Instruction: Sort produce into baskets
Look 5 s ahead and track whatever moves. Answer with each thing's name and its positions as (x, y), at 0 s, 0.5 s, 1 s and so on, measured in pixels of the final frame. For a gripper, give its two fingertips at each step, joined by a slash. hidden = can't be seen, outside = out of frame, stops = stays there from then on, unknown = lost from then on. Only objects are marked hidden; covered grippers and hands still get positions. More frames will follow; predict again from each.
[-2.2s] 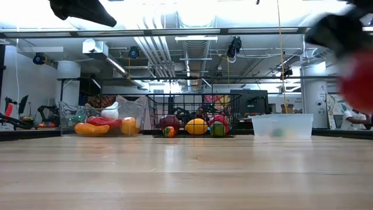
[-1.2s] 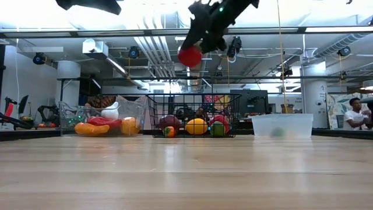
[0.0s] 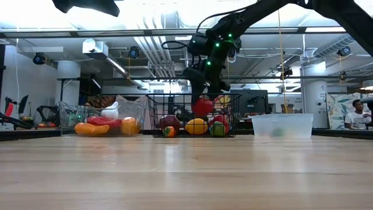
red pomegranate: (202, 107) (200, 113) (201, 118) (199, 122) (197, 126) stops
robot's left gripper: (118, 13)/(118, 13) (118, 14)/(118, 14) (117, 15)/(117, 15) (117, 16)/(117, 16) (109, 23)/(109, 23) (19, 54)/(19, 54) outside outside outside outside outside
robot's right gripper: (194, 104)/(205, 106) (193, 110)/(204, 112) (193, 115)/(204, 117) (192, 115)/(204, 117) (191, 103)/(203, 106) (192, 57)/(201, 66) (199, 16)/(203, 34) outside/(212, 20) outside/(215, 18) outside/(215, 17) outside/(216, 12)

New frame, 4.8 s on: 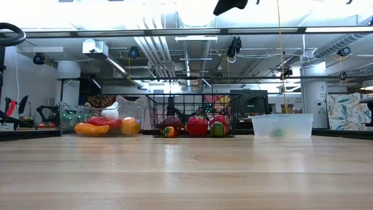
thin red produce piece: hidden hidden hidden hidden hidden (202, 2) (211, 26) (235, 67) (265, 94) (269, 106) hidden
robot's left gripper: outside (11, 74)/(10, 74) outside outside outside outside outside (127, 27)/(127, 22) (121, 35)/(121, 30) (120, 37)/(120, 32) (117, 45)/(117, 40)
robot's right gripper: outside/(216, 14) outside/(212, 5) outside/(167, 2) outside outside outside outside (242, 77)/(242, 77) (275, 103)/(275, 103) (277, 114)/(277, 114) (275, 115)/(279, 114)

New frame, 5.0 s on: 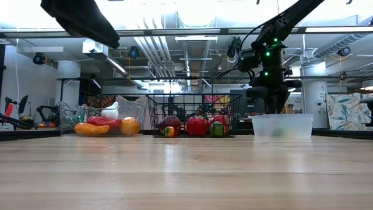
small orange produce piece: hidden hidden hidden hidden hidden hidden hidden (279, 85) (244, 59) (257, 76) (276, 109)
robot's left gripper: (117, 45)/(117, 40) (120, 79)/(119, 78) (139, 80)/(136, 80) (140, 80)/(136, 81) (140, 80)/(136, 82) (140, 80)/(137, 81) (141, 87)/(138, 89) stops
robot's right gripper: (275, 115)/(279, 114) (269, 105)/(275, 104) (256, 77)/(261, 81) (313, 69)/(316, 77) outside outside outside (333, 123)/(333, 125) (229, 51)/(229, 55) (256, 77)/(258, 76) (275, 106)/(277, 106)

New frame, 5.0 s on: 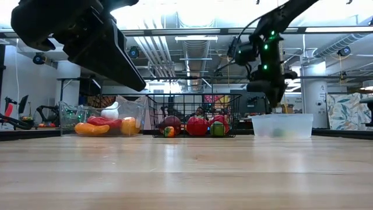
robot's left gripper: (143, 86)/(141, 88) (143, 86)/(142, 87) (141, 88)/(140, 89) (55, 73)/(49, 62) outside outside outside outside outside outside outside
robot's right gripper: (275, 106)/(277, 106) (274, 122)/(277, 121) (271, 120)/(277, 116) (261, 92)/(268, 90) (253, 80)/(259, 80) (252, 81)/(258, 80) (251, 80)/(257, 80) (251, 80)/(258, 80) (252, 81)/(258, 81) (257, 87)/(263, 87) (257, 89)/(264, 88)

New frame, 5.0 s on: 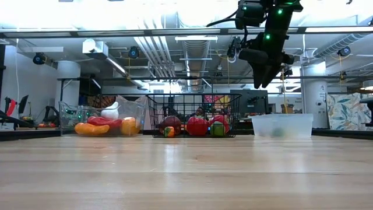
yellow corn cob: hidden hidden hidden hidden hidden hidden hidden (51, 57) (73, 38) (83, 18) (93, 6)
robot's left gripper: outside outside outside outside outside outside outside (44, 66)/(27, 71) (88, 43)/(86, 49) (98, 7)/(99, 5) outside
robot's right gripper: (257, 89)/(264, 88) (256, 88)/(263, 88) (256, 88)/(263, 88) (256, 88)/(262, 88) (256, 88)/(262, 88) (256, 88)/(262, 88) (257, 88)/(262, 88) (233, 74)/(236, 76) (203, 29)/(205, 35) (183, 17)/(185, 23) (178, 25)/(180, 30)

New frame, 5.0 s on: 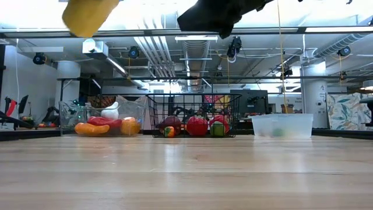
yellow corn cob: (93, 6) (114, 1) hidden hidden (142, 1) (141, 1) (138, 11) (130, 32) (116, 69) (102, 102) (91, 114)
robot's left gripper: outside outside outside outside outside outside outside (132, 45)/(135, 44) (108, 87)/(111, 89) (104, 100)/(107, 103) (101, 96)/(105, 101)
robot's right gripper: (178, 25)/(180, 30) outside/(178, 0) outside outside outside outside outside (225, 6)/(230, 16) (228, 13)/(233, 22) stops

